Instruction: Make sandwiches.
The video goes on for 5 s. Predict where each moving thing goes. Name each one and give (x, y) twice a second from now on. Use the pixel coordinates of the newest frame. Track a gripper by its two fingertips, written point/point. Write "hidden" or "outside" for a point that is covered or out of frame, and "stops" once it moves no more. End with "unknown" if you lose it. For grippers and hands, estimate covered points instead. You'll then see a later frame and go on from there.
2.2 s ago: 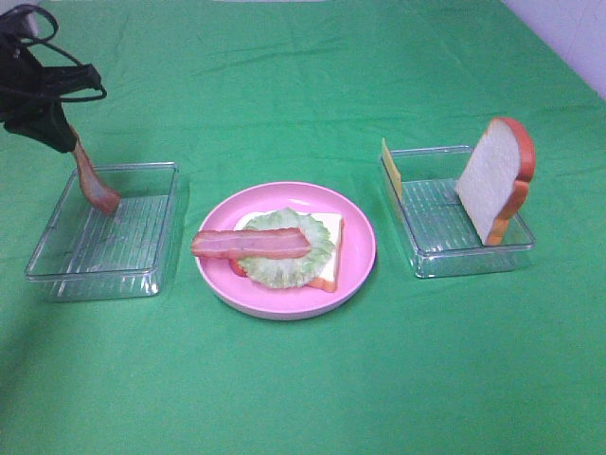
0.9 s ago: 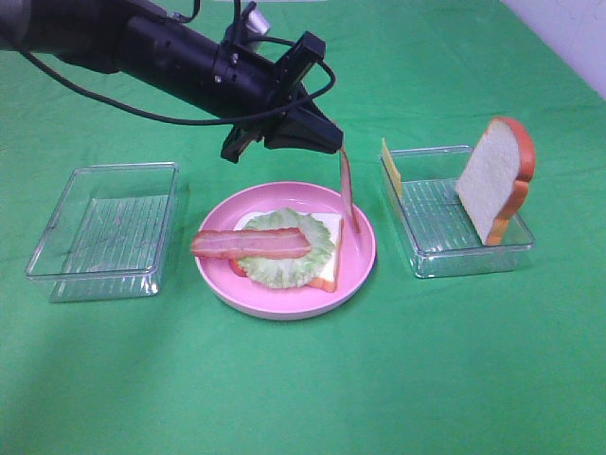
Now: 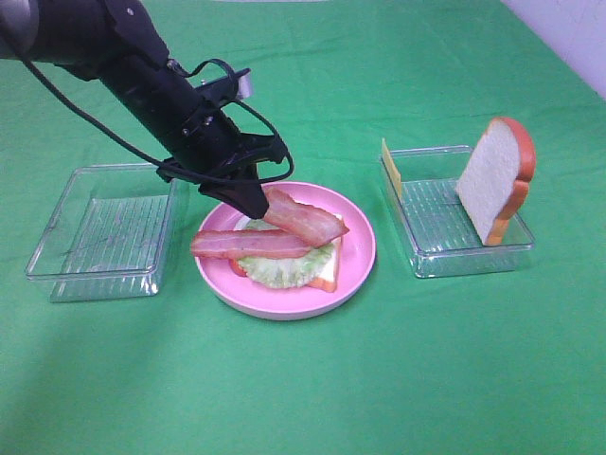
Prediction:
bacon strip: (301, 217) (282, 226) (278, 228) stops
left gripper: (259, 218)/(267, 210) (226, 220)/(243, 217) (184, 167)/(236, 171) (100, 92)/(181, 106) outside outside outside outside outside outside outside
right gripper: outside outside outside outside outside outside outside outside (577, 182)/(583, 192) (471, 82)/(543, 63) (396, 91)/(454, 76)

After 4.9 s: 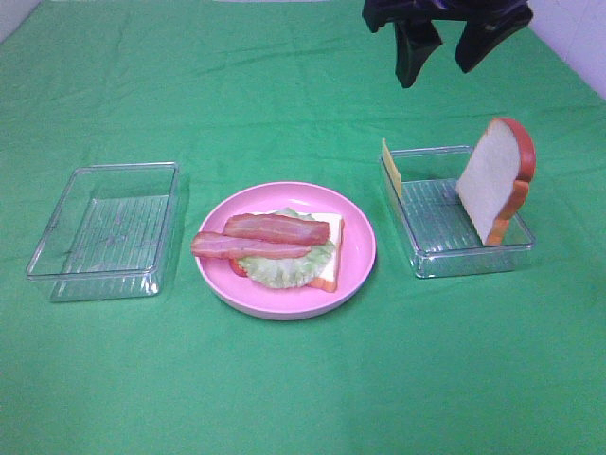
yellow cheese slice: (392, 173) (392, 173) (392, 173) (392, 173) (393, 173) (396, 160) (381, 104) (304, 133) (240, 189) (228, 223) (260, 239)
right gripper: (405, 87)/(465, 72) (366, 117)/(413, 114) (364, 140)/(401, 142) (374, 161)/(402, 160) (385, 175)/(402, 173) (393, 159)/(399, 158) (381, 97)/(387, 95) (309, 119)/(316, 120) (242, 174)/(249, 177) (234, 211)/(241, 213) (273, 227)/(285, 228)

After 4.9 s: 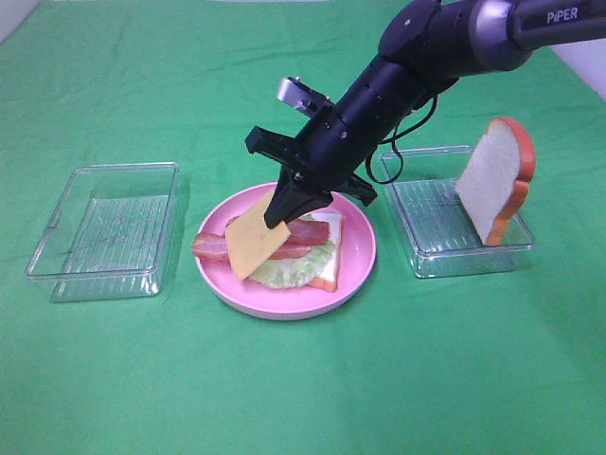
yellow cheese slice: (257, 235) (266, 247) stops
white bread slice: (495, 180) (495, 180) (495, 180) (495, 180) (495, 180) (495, 180) (496, 180) (482, 157) (427, 90) (358, 142) (280, 182)
right gripper: (269, 226)/(276, 226) (287, 220)/(316, 223) (326, 169)/(380, 165) (445, 114)/(506, 112) (515, 106)/(579, 107) (487, 143)/(542, 145) (498, 162)/(523, 155) (487, 138)/(509, 133) (440, 69)/(459, 76) (378, 119)/(394, 136) (302, 162)/(316, 180)

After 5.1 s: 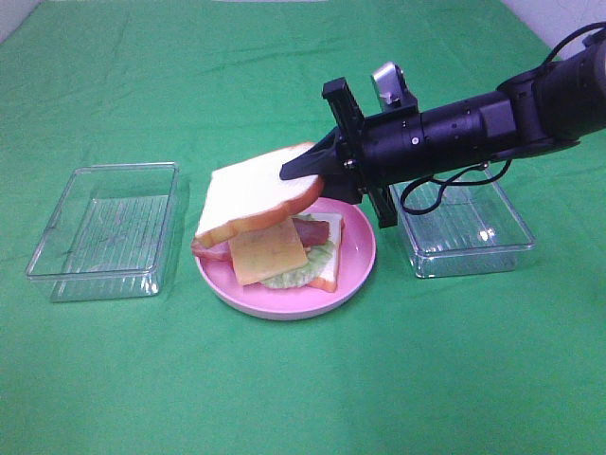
white bread slice: (259, 192) (247, 217) (255, 230) (267, 238) (273, 238) stops
right gripper: (282, 173)/(295, 191) (269, 197)/(282, 216) (276, 210)/(289, 227) (274, 205)/(317, 241) (309, 183)/(355, 209) (376, 170)/(428, 175) (499, 125)/(508, 136) outside outside outside outside

